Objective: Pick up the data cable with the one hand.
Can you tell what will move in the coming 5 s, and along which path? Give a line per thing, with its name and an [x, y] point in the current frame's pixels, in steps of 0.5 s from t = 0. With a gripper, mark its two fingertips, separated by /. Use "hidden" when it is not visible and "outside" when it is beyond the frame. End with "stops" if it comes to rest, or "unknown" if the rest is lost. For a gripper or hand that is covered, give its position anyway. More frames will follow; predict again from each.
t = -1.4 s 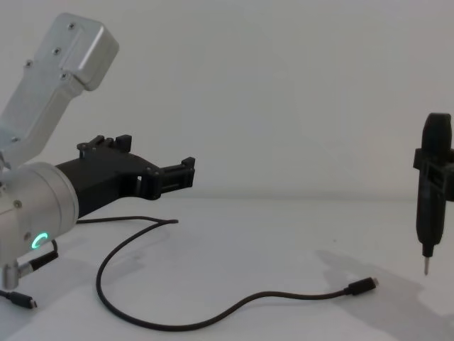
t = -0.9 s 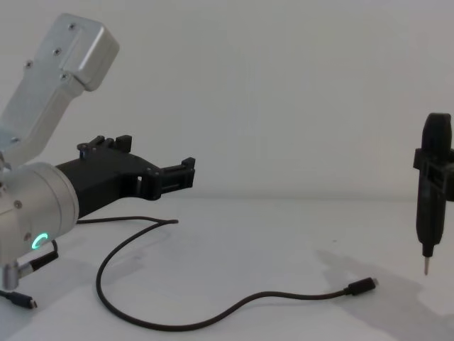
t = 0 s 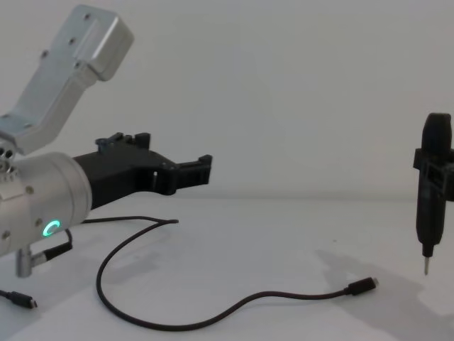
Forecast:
black data cable: [159, 278] [159, 278] [159, 278] [159, 278] [159, 278] [159, 278] [159, 278] [158, 278] [157, 278] [156, 278] [158, 268]
black voltage tester pen: [433, 186] [433, 186] [433, 186] [433, 186] [433, 186] [433, 186] [433, 186] [433, 186] [433, 186] [433, 186] [431, 161]
left gripper: [143, 140]/[206, 167] [189, 152]/[246, 181] [228, 175]/[277, 207] [245, 211]/[286, 250] [250, 236]/[288, 278] [253, 255]/[291, 297] [255, 267]/[294, 307] [258, 273]/[292, 307] [263, 278]/[284, 300] [268, 284]/[275, 293] [275, 265]/[280, 272]
right gripper: [419, 158]/[433, 167] [419, 158]/[433, 167] [419, 158]/[433, 167] [419, 158]/[433, 167] [419, 158]/[433, 167] [419, 158]/[433, 167] [419, 158]/[433, 167] [419, 158]/[433, 167] [419, 158]/[433, 167] [419, 158]/[433, 167] [418, 133]/[432, 141]

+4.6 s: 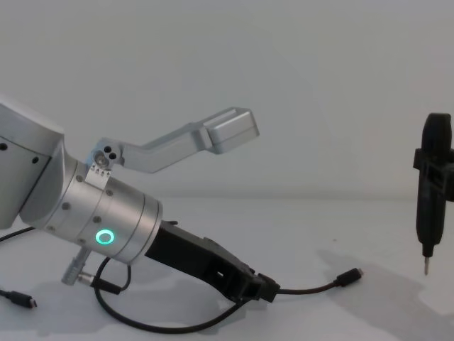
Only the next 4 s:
black data cable: [155, 278] [159, 266] [162, 253] [165, 248] stops
black voltage tester pen: [433, 186] [431, 154] [429, 123] [419, 100] [408, 105] [404, 116] [405, 117] stops
left gripper: [269, 285]/[274, 292] [277, 260]/[282, 267] [284, 234]/[289, 242] [288, 224]/[293, 231] [289, 220]/[294, 227] stops
right gripper: [419, 158]/[433, 167] [418, 126]/[432, 134] [417, 94]/[430, 101] [407, 72]/[421, 78] [396, 76]/[410, 83] [392, 88]/[405, 95] [394, 90]/[406, 97] stops

